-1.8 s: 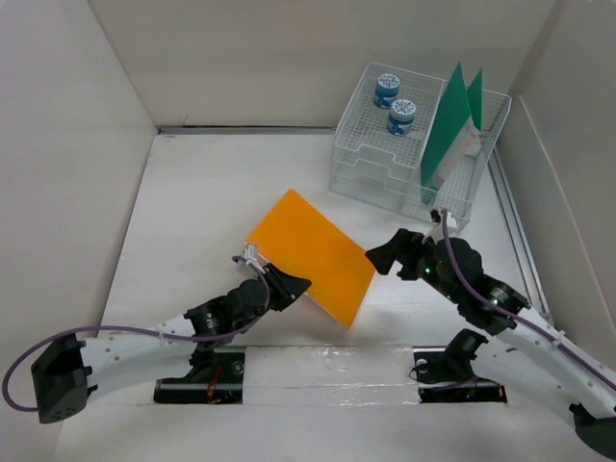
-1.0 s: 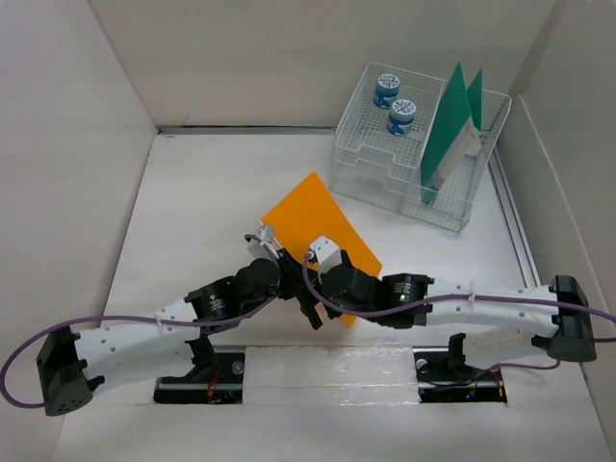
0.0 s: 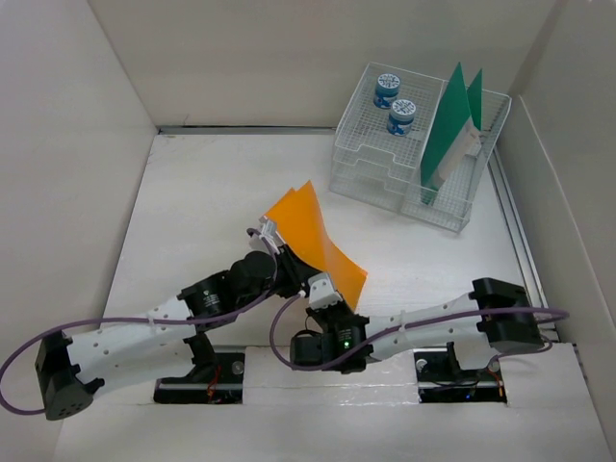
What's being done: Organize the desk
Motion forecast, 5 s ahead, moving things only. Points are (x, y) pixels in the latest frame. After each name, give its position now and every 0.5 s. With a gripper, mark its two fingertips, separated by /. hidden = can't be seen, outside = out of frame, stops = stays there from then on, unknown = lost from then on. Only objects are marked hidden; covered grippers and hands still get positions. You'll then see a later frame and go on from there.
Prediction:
orange folder: (314, 247) (318, 226) (403, 166) (537, 88) (565, 64) (532, 67) (520, 79) (521, 89) (525, 107) (500, 125) (494, 115)
robot's left gripper: (318, 274)/(322, 272) (295, 257)/(315, 247) (245, 230)/(261, 220) (268, 246)/(290, 243) (274, 251)/(297, 250) (278, 251)/(301, 251) (277, 255)/(300, 255) (285, 255)/(308, 255) (288, 256)/(311, 256) stops
robot's right gripper: (335, 291)/(338, 290) (349, 285)/(349, 285) (370, 251)/(371, 251) (562, 142)/(562, 142) (526, 105)/(526, 105) (513, 127)/(513, 127) (495, 149)/(496, 149) (489, 146)/(490, 146) (485, 154)/(485, 154) (471, 183)/(471, 183) (469, 153)/(469, 153)

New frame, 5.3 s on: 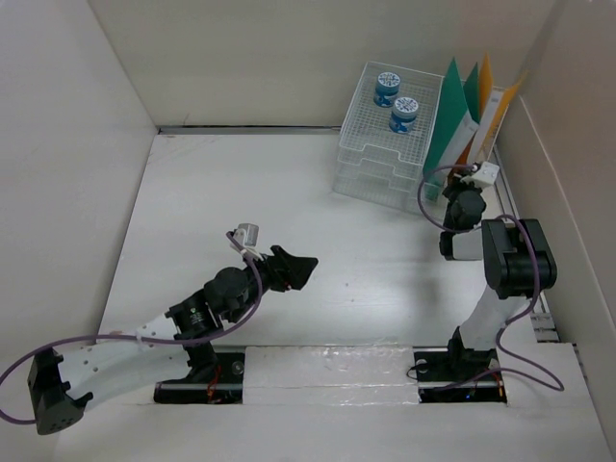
orange folder: (487, 120) (484, 124) (484, 127) (484, 129) (484, 131) (484, 133) (491, 109) (490, 112) (492, 117) stops
robot's right gripper: (461, 168)/(461, 169) (458, 153)/(486, 165) (485, 121)/(518, 136) (506, 82)/(535, 94) (503, 97)/(513, 101) (505, 105)/(512, 107) (498, 94)/(507, 96) (499, 98)/(507, 100) (499, 106)/(507, 108) (501, 97)/(509, 99) (507, 95)/(516, 97)

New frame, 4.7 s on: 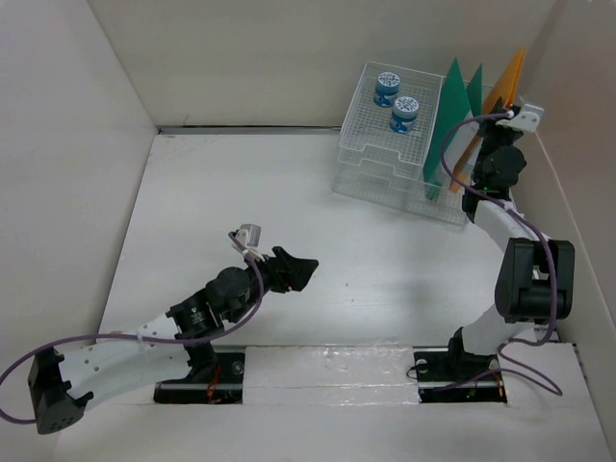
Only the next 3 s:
orange folder: (490, 117) (497, 118) (496, 115) (494, 123) (497, 127) (480, 133) (479, 133)
robot's left gripper: (293, 258)/(316, 260) (295, 257)/(319, 258) (294, 256)/(318, 256) (297, 253)/(322, 254) (295, 251)/(319, 251) (294, 251)/(317, 251) (289, 242)/(317, 243)
robot's right gripper: (502, 96)/(510, 98) (511, 95)/(519, 97) (510, 88)/(518, 90) (501, 102)/(509, 104) (501, 119)/(508, 121) (492, 113)/(524, 128) (414, 129)/(444, 132)

